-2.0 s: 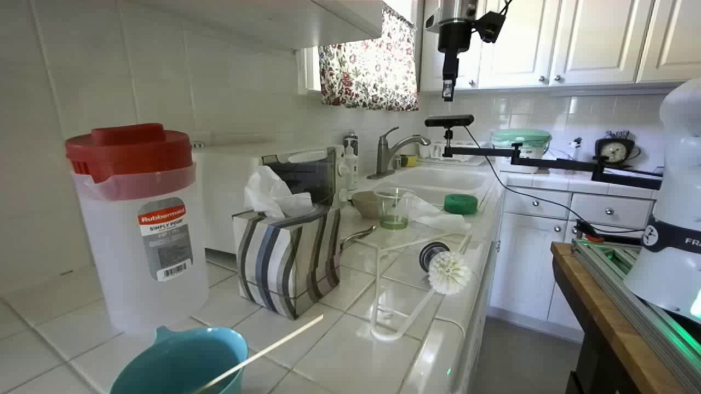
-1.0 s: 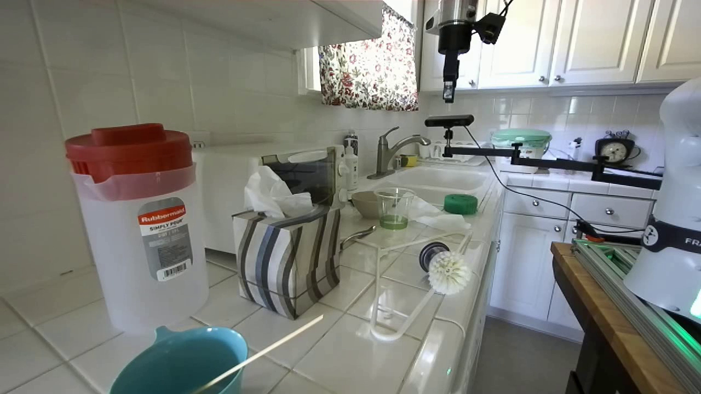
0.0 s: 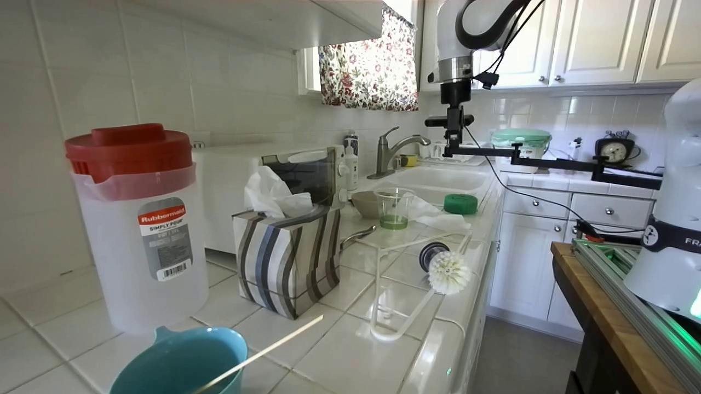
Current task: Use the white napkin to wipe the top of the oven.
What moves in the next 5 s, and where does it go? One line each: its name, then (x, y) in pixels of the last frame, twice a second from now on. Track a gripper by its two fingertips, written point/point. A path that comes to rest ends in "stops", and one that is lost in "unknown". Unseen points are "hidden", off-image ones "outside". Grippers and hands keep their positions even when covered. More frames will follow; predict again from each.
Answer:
gripper: (458, 143)/(455, 148) (457, 147)/(452, 154) (443, 165)/(435, 173) (435, 167)/(426, 175) (422, 173)/(413, 181) (420, 187)/(410, 193) (416, 194)/(407, 201) (417, 196)/(408, 204) (426, 208)/(420, 218) (429, 212)/(423, 223) (428, 218)/(425, 223)

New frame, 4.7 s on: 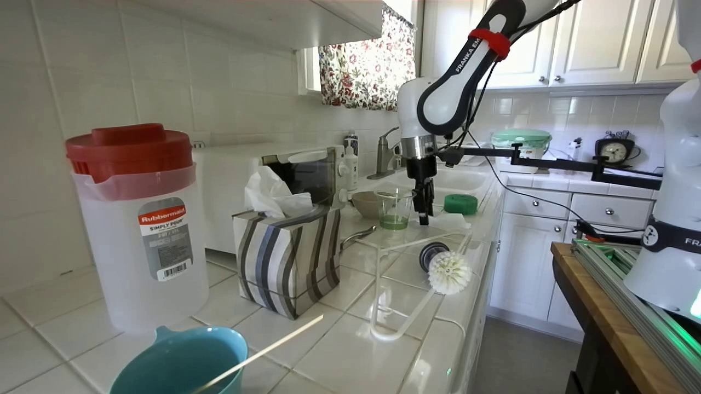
white napkin: (437, 220) (436, 217) (429, 193) (421, 168) (413, 143) (378, 124) (366, 123) (355, 123) (345, 123) (338, 126) (332, 130)
gripper: (429, 216)/(425, 224) (426, 218)/(425, 220) (425, 216)/(425, 216) (431, 180)/(431, 180) (413, 141)/(413, 141) (380, 120)/(380, 121) (355, 119)/(355, 119) (355, 121)/(355, 121) (347, 125)/(347, 126) (341, 129)/(341, 129) (335, 133)/(335, 134)

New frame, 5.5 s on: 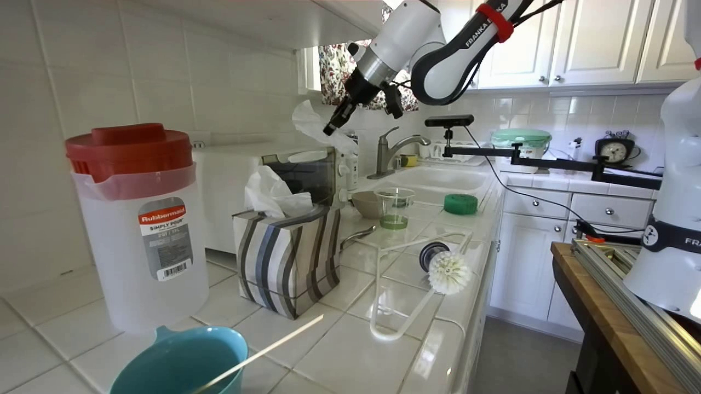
white napkin: (323, 129) (313, 130) (307, 131) (296, 132) (283, 134) (277, 135) (280, 135) (282, 136) (291, 135) (286, 135) (272, 136)
gripper: (326, 133)/(326, 133) (316, 135)/(316, 135) (312, 138)/(312, 138) (301, 140)/(301, 140) (289, 141)/(289, 141) (282, 145)/(282, 145) (273, 147)/(273, 147) (279, 146)/(279, 146) (303, 144)/(303, 144) (296, 144)/(296, 144) (277, 147)/(277, 147)

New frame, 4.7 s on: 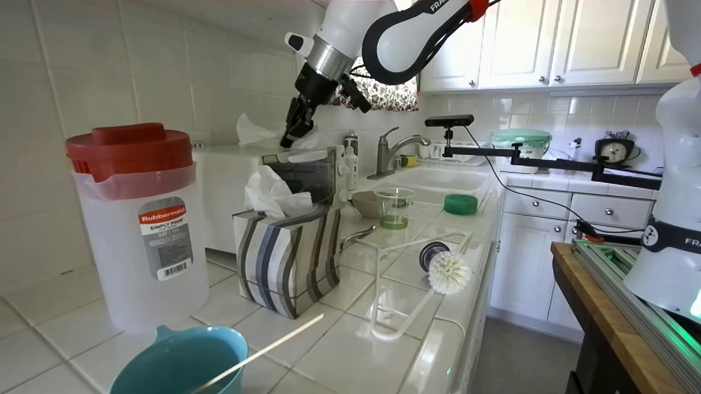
white napkin: (274, 135) (273, 137) (317, 137) (305, 137) (294, 137) (286, 137) (285, 137) (285, 138) (283, 138) (315, 138) (308, 137)
gripper: (284, 146)/(284, 146) (283, 146)/(283, 147) (320, 144)/(320, 144) (314, 145)/(314, 145) (288, 147)/(288, 147) (305, 144)/(305, 145) (329, 143)/(329, 143) (308, 145)/(308, 145) (290, 147)/(290, 147) (321, 144)/(321, 144) (316, 144)/(316, 145)

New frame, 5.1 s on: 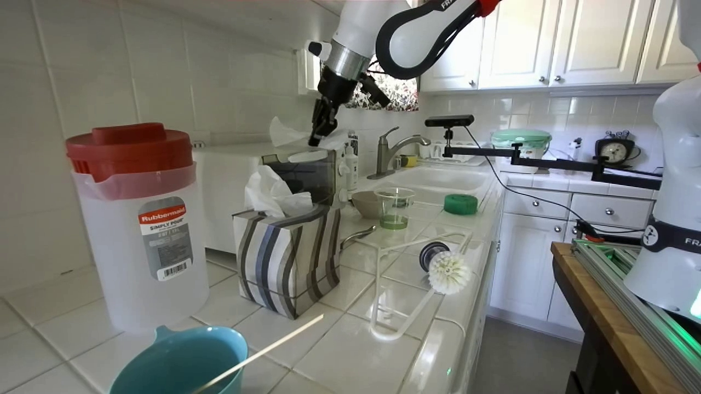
white napkin: (307, 137) (301, 137) (296, 138) (320, 134) (353, 137) (364, 140) (375, 152) (399, 158) (428, 158) (464, 159) (476, 162)
gripper: (312, 145)/(312, 145) (293, 147)/(293, 147) (299, 146)/(299, 146) (324, 135)/(324, 135) (363, 134)/(364, 134) (367, 136)/(368, 136) (381, 150)/(381, 150) (380, 153)/(380, 153) (413, 151)/(413, 151) (467, 154)/(467, 154) (470, 157)/(470, 158)

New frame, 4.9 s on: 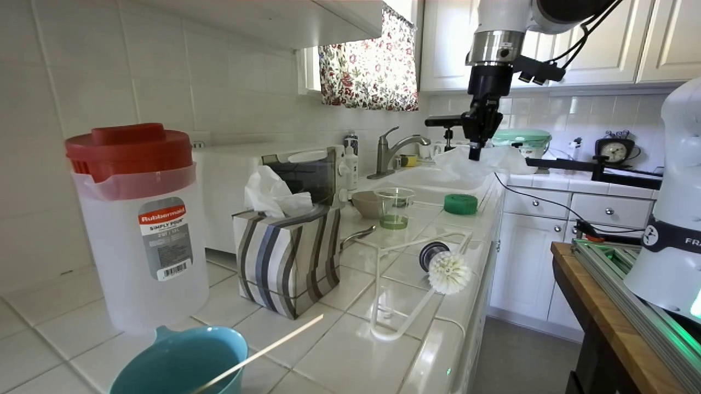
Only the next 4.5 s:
white napkin: (480, 163) (455, 158) (444, 167) (432, 179) (428, 192) (433, 212) (436, 221) stops
gripper: (474, 159)/(474, 159) (452, 155)/(452, 155) (441, 163)/(441, 163) (428, 175)/(428, 175) (424, 179)/(424, 179) (428, 175)/(418, 178) (424, 165)/(408, 167) (418, 135)/(406, 122) (453, 137)/(442, 126) (461, 133)/(447, 132)

